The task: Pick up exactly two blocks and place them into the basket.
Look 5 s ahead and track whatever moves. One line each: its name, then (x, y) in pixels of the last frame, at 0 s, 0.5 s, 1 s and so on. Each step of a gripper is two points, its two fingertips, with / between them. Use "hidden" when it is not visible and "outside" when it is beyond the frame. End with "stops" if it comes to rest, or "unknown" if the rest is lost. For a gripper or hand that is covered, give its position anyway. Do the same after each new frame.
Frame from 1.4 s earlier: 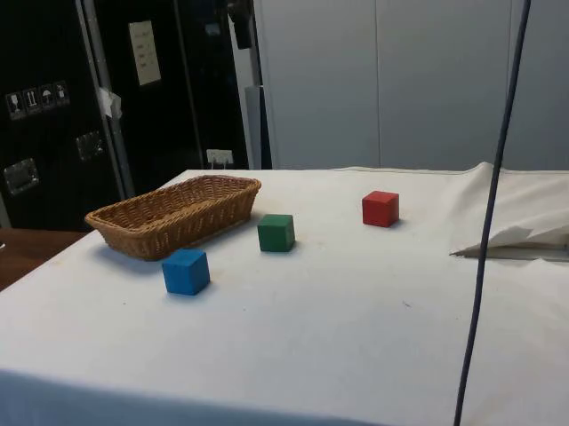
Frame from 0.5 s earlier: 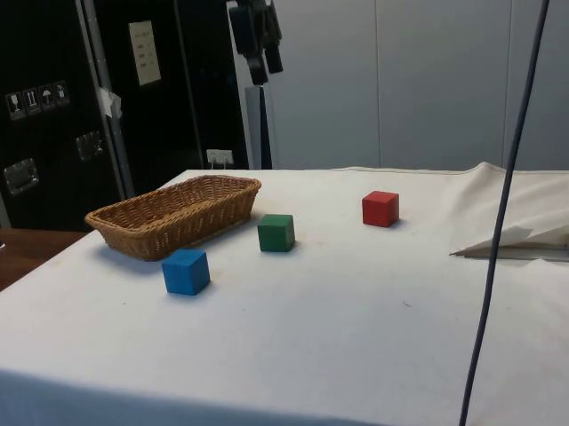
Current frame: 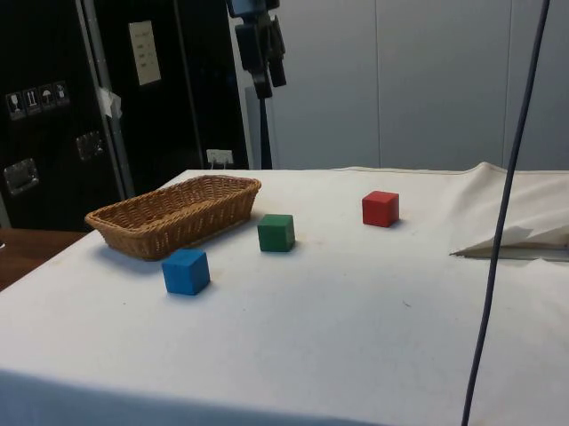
green block: (276, 233) (276, 233) (276, 233) (276, 233) (276, 233) (276, 233) (276, 233) (276, 233) (276, 233) (268, 217) (259, 201)
robot gripper: (264, 96)/(279, 84) (261, 120)/(278, 107) (258, 145)/(277, 130) (256, 169)/(277, 152) (261, 191)/(279, 172) (266, 214)/(281, 192) (273, 226)/(285, 202) (269, 237)/(282, 218) (270, 238)/(282, 219) (262, 221)/(273, 204) (253, 205)/(265, 188)

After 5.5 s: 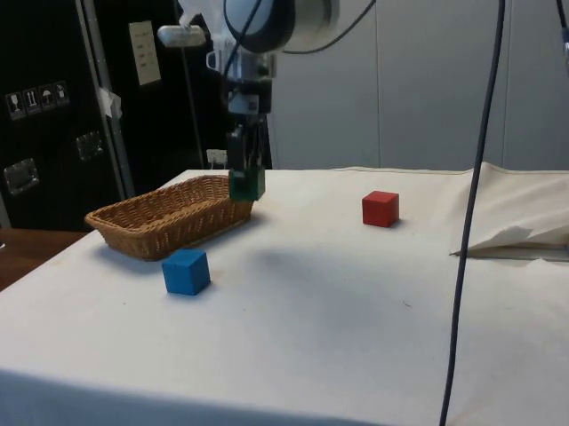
green block: (247, 183) (216, 165) (187, 169) (176, 187) (164, 204) (153, 220) stops
robot gripper: (240, 186)/(252, 170) (209, 169)/(223, 154) (179, 174)/(193, 159) (166, 191)/(182, 176) (154, 208)/(171, 193) (143, 224)/(164, 205) (142, 218)/(165, 197) (150, 180)/(176, 162) (170, 153)/(195, 138) (195, 134)/(218, 123) (224, 124)/(243, 117)

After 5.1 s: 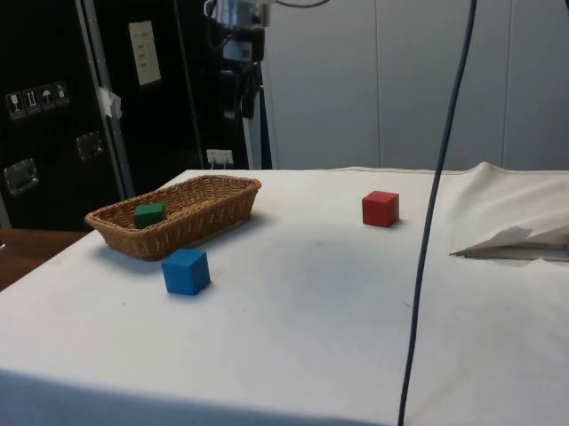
robot gripper: (229, 122)/(248, 116) (258, 118)/(273, 109) (286, 114)/(298, 101) (314, 112)/(324, 99) (335, 129)/(343, 114) (345, 137)/(355, 122) (350, 139)/(363, 126) (365, 140)/(379, 131) (380, 156)/(395, 147) (381, 177)/(400, 165) (375, 186)/(397, 174)

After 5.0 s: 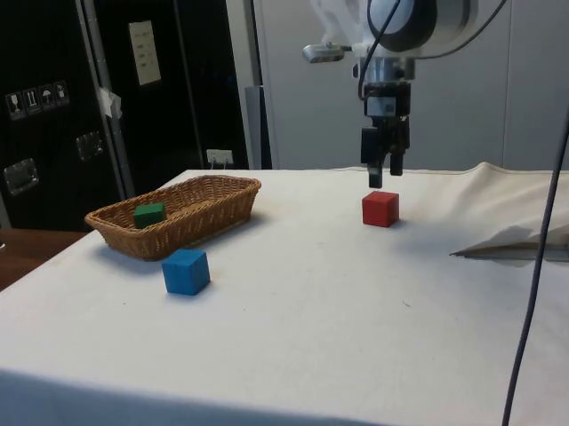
red block: (380, 209) (380, 209) (380, 209) (380, 210) (368, 198) (353, 182) (336, 163) (314, 148) (280, 146) (256, 146) (233, 148)
robot gripper: (375, 186)/(397, 174) (365, 197)/(387, 182) (368, 207)/(390, 190) (375, 214)/(389, 197) (365, 201)/(377, 186) (351, 184)/(363, 171) (333, 164)/(347, 153) (312, 149)/(325, 138) (278, 148)/(292, 137) (253, 147)/(266, 137) (230, 150)/(244, 139)

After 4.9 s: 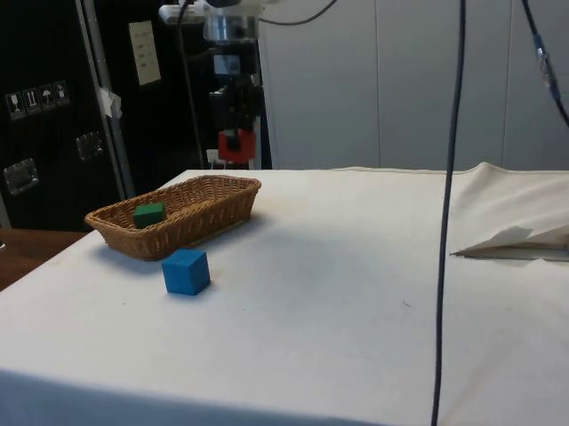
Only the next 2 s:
red block: (236, 146) (220, 159) (217, 175) (213, 190) (210, 206)
robot gripper: (233, 147)/(247, 137) (216, 162)/(230, 149) (211, 164)/(231, 151) (207, 167)/(231, 153) (202, 170)/(231, 155)

